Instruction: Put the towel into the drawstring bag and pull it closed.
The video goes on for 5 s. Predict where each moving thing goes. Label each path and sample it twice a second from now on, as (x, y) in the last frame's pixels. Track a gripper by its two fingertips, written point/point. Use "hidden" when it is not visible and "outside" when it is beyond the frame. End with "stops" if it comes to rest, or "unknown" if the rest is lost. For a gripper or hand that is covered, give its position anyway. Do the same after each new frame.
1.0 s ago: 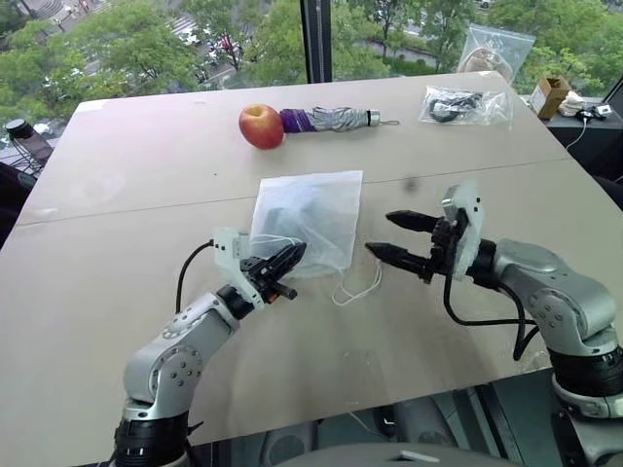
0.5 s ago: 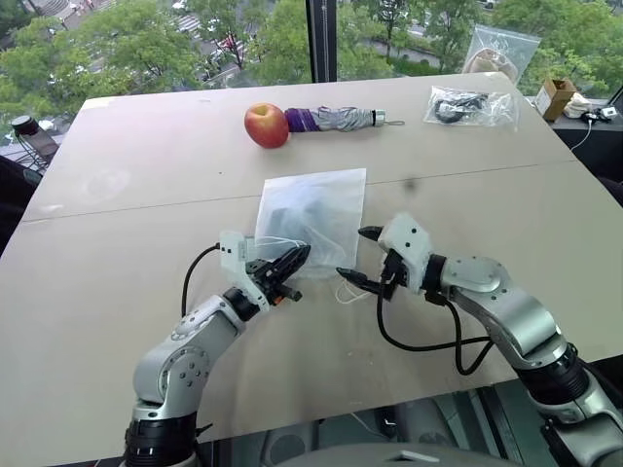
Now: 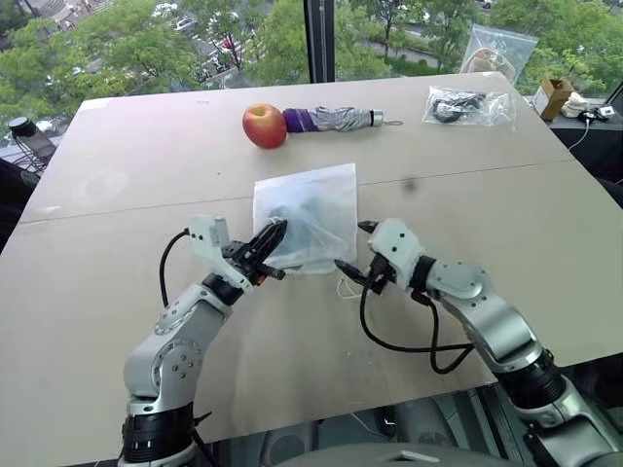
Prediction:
white drawstring bag: (307, 220) (298, 211) (291, 207) (287, 205) (285, 205) (285, 205) (285, 205) (285, 205) (293, 210) (344, 189) (298, 192)
left gripper: (287, 221)/(282, 220) (290, 229)/(285, 228) (292, 236)/(287, 235) (292, 240)/(288, 239) (290, 239)/(285, 238) (288, 238)/(284, 237) (287, 240)/(283, 239) (286, 242)/(281, 241) (286, 241)/(281, 240) (213, 200)/(207, 200) (216, 221)/(210, 221)
right gripper: (334, 261)/(357, 224) (342, 238)/(363, 212) (350, 222)/(365, 205) (358, 214)/(374, 200) (361, 212)/(373, 200) (363, 205)/(374, 192) (360, 206)/(367, 196) (357, 204)/(360, 200) (364, 215)/(368, 210) (387, 234)/(390, 230) (364, 232)/(370, 218)

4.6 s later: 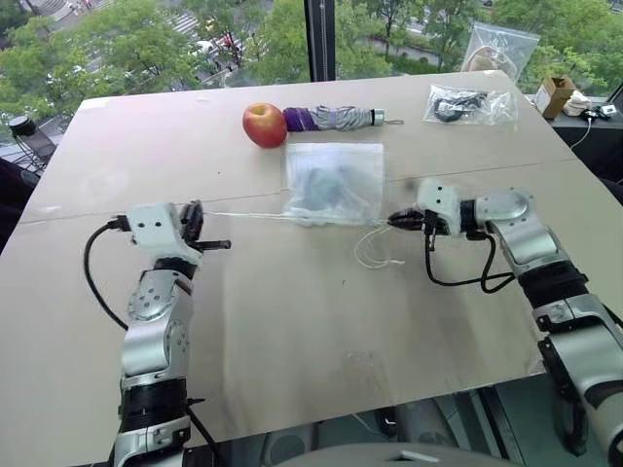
white drawstring bag: (335, 184) (288, 194) (250, 202) (250, 205) (250, 207) (252, 207) (261, 200) (294, 165) (281, 170) (275, 178) (271, 185)
left gripper: (201, 201)/(195, 202) (219, 226)/(214, 226) (252, 250)/(246, 249) (229, 214)/(224, 214) (210, 187)/(205, 188) (202, 193)/(198, 194) (186, 194)/(181, 195) (135, 173)/(129, 174) (115, 192)/(109, 193) (124, 202)/(117, 203) (180, 206)/(161, 206)
right gripper: (386, 222)/(388, 218) (359, 234)/(365, 217) (343, 245)/(352, 218) (316, 253)/(331, 230) (298, 257)/(316, 239) (317, 244)/(327, 233) (339, 222)/(343, 217) (368, 163)/(372, 159) (398, 164)/(405, 158) (416, 166)/(425, 160) (410, 192)/(428, 182)

